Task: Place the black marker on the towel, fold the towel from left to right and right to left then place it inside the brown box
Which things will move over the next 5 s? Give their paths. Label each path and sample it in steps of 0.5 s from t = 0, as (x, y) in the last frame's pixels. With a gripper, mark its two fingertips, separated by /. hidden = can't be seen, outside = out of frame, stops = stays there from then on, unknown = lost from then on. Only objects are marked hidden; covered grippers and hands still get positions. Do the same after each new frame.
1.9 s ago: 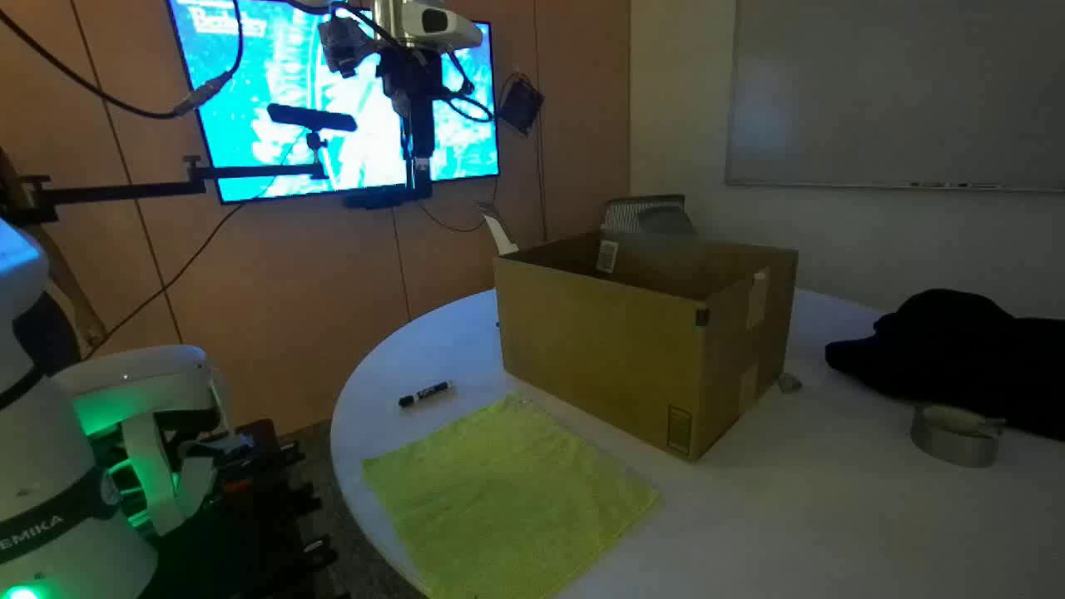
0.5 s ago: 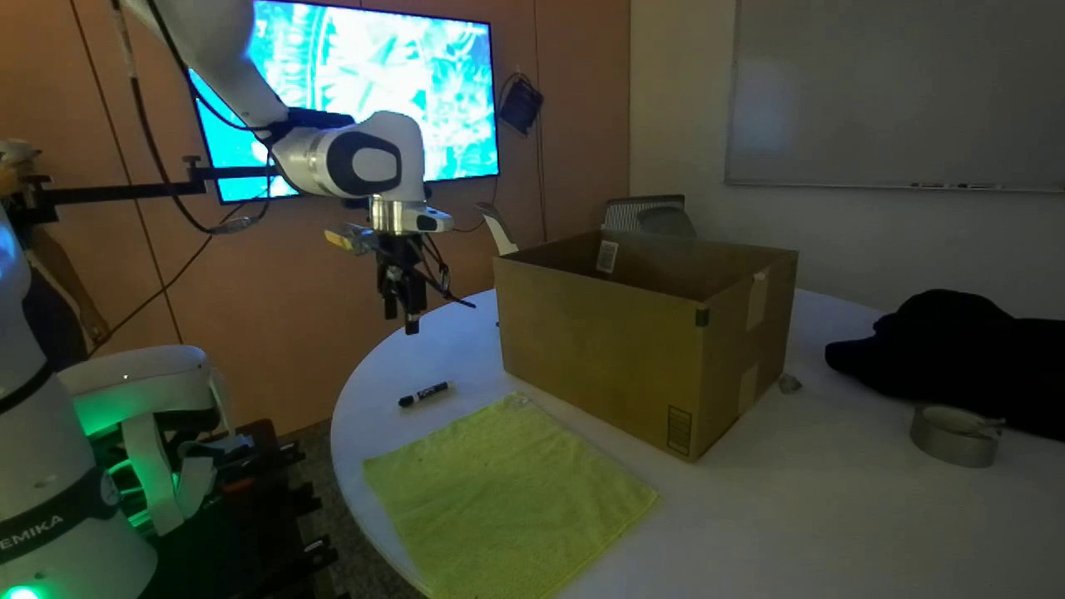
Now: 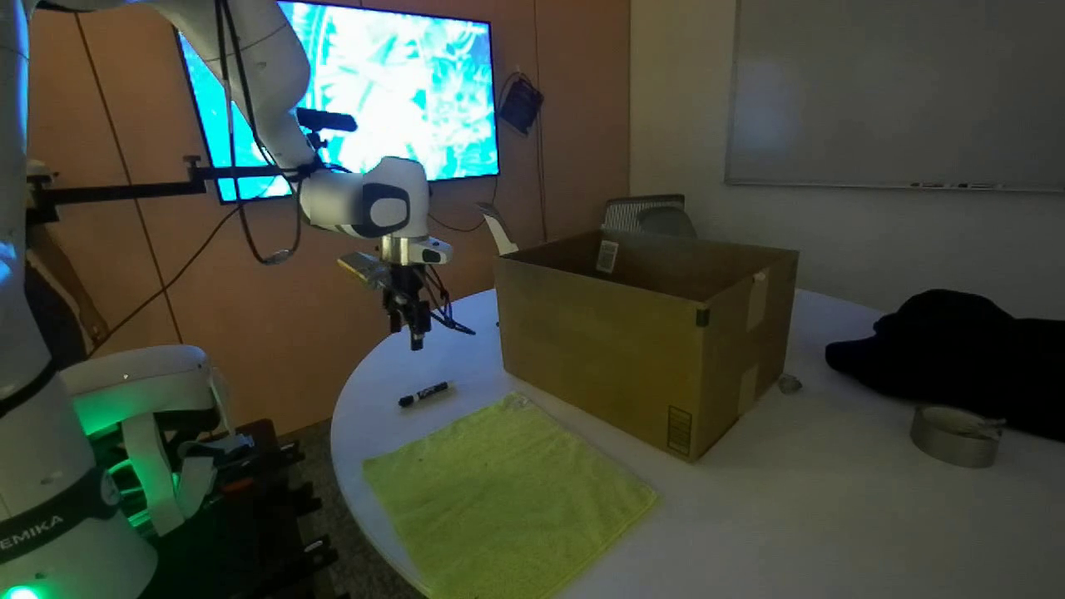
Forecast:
black marker: (426, 393) (426, 393) (426, 393) (426, 393) (426, 393) (425, 394) (436, 401) (466, 418) (496, 434) (504, 458) (503, 461)
gripper: (418, 348)/(397, 333) (415, 368)/(395, 352) (424, 389)/(403, 372) (430, 402)/(409, 385) (432, 405)/(412, 389) (429, 400)/(421, 394) (429, 400)/(425, 396) (466, 406)/(461, 402) (499, 440)/(494, 437) (506, 468)/(501, 464) (514, 474)/(501, 461)

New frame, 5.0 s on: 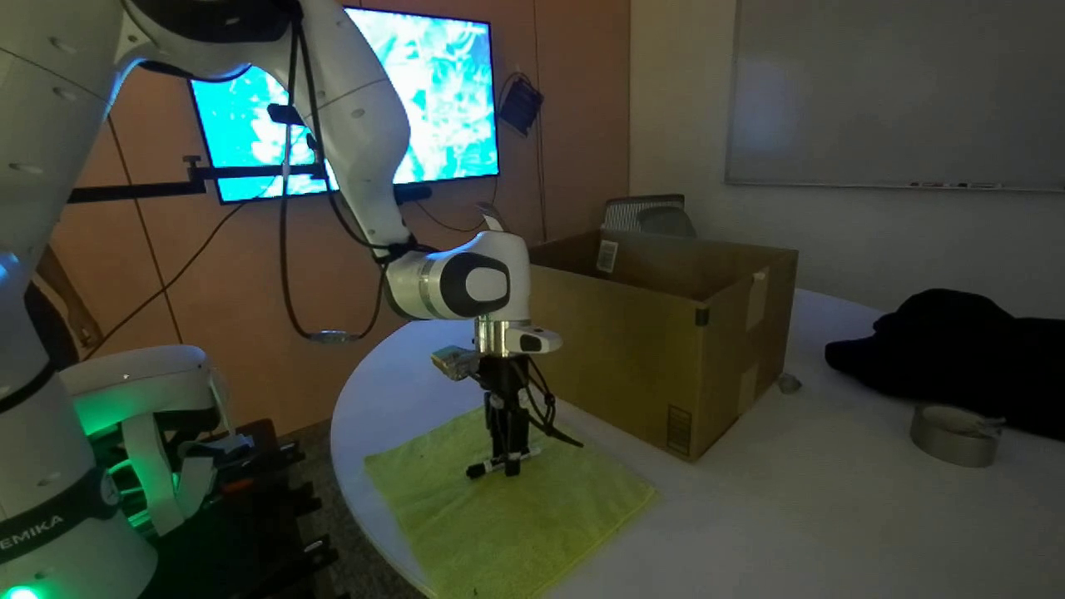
black marker: (503, 461) (503, 461) (503, 461) (503, 461) (498, 455) (492, 445) (490, 443) (489, 443) hidden hidden hidden
gripper: (514, 474)/(501, 461) (519, 430)/(499, 415) (479, 411)/(457, 394) (474, 427)/(451, 409) (474, 431)/(455, 415) (466, 422)/(460, 418) (470, 406)/(467, 404) (491, 408)/(489, 405) (492, 443)/(491, 435) (491, 454)/(492, 430) (471, 494)/(473, 458)

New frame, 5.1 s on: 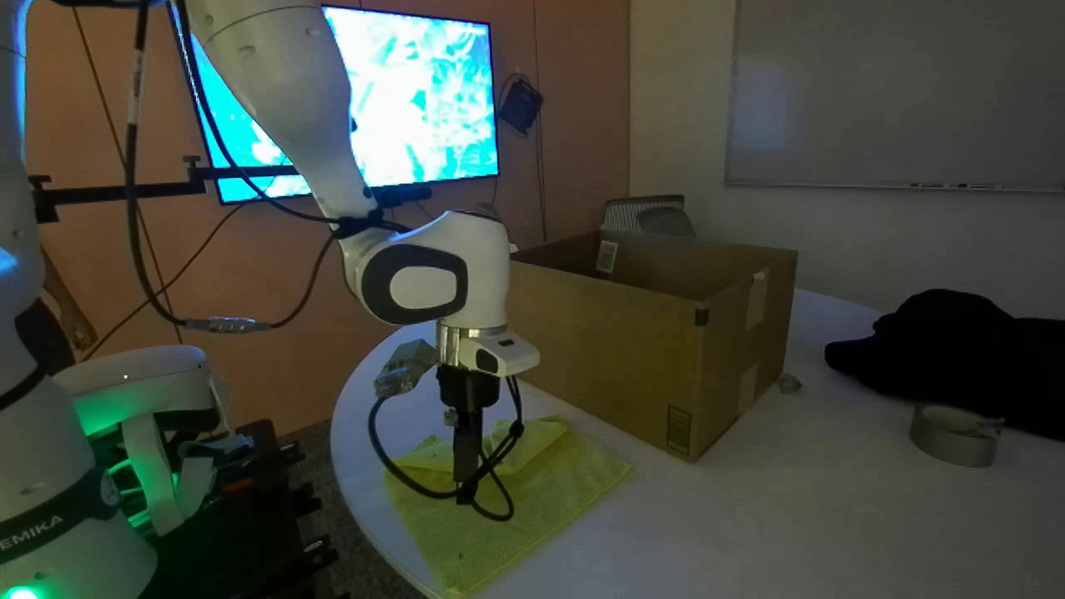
yellow towel: (498, 491) (498, 491) (498, 491) (499, 488) (503, 480) (512, 468) (529, 443) (540, 421) (532, 414) stops
gripper: (468, 500)/(469, 463) (453, 539)/(452, 497) (446, 569)/(445, 520) (445, 564)/(443, 523) (455, 521)/(454, 512) (483, 459)/(482, 457) (519, 400)/(518, 398) (522, 387)/(522, 386) (515, 397)/(514, 393) (515, 389)/(510, 371) (504, 369)/(492, 351)

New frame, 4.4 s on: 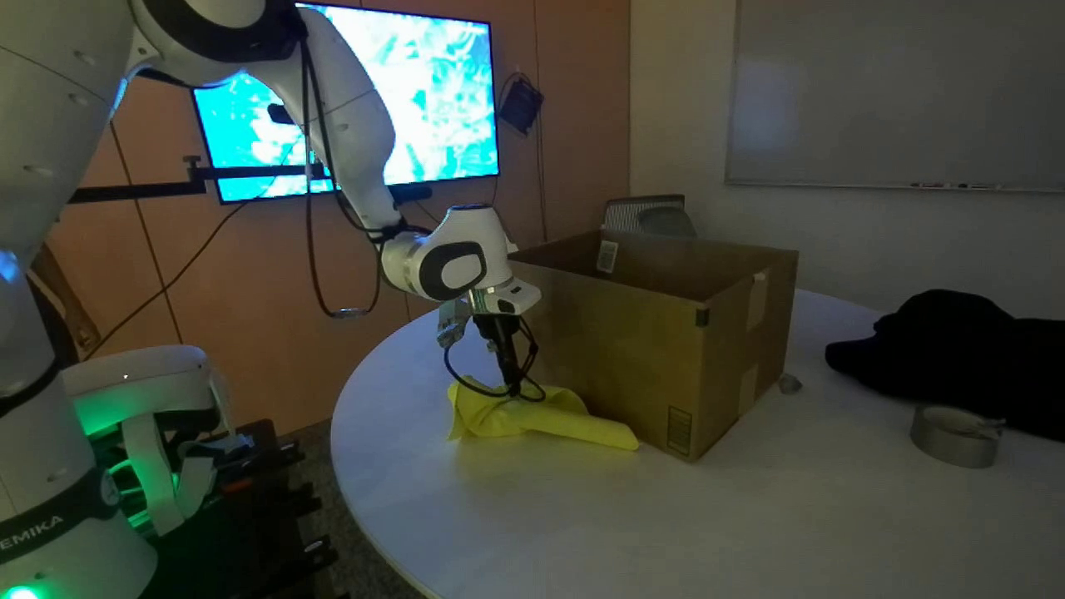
yellow towel: (532, 414) (532, 414) (532, 414) (532, 414) (531, 419) (531, 421) (527, 379) (524, 319) (547, 283) (570, 248) (584, 226)
gripper: (516, 395)/(512, 379) (507, 368)/(495, 348) (495, 389)/(478, 372) (506, 415)/(487, 396) (514, 436)/(495, 416) (514, 433)/(504, 422) (507, 408)/(502, 403) (514, 315)/(508, 312) (537, 214)/(532, 214) (570, 203)/(565, 203) (587, 239)/(578, 239)

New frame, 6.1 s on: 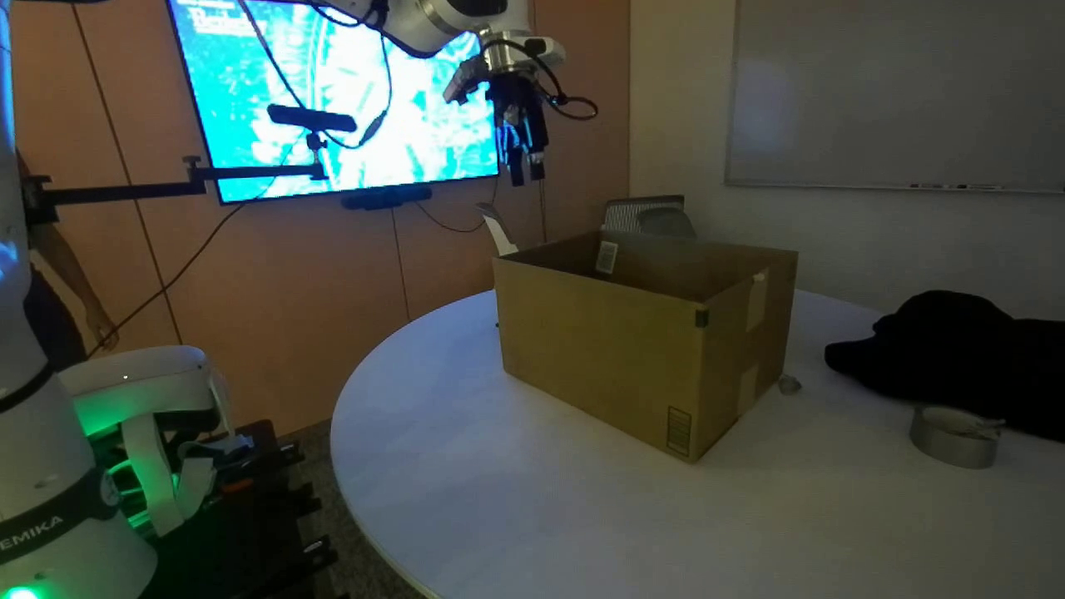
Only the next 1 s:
gripper: (542, 178)/(523, 185) (475, 198)/(462, 202) (454, 271)/(440, 263)

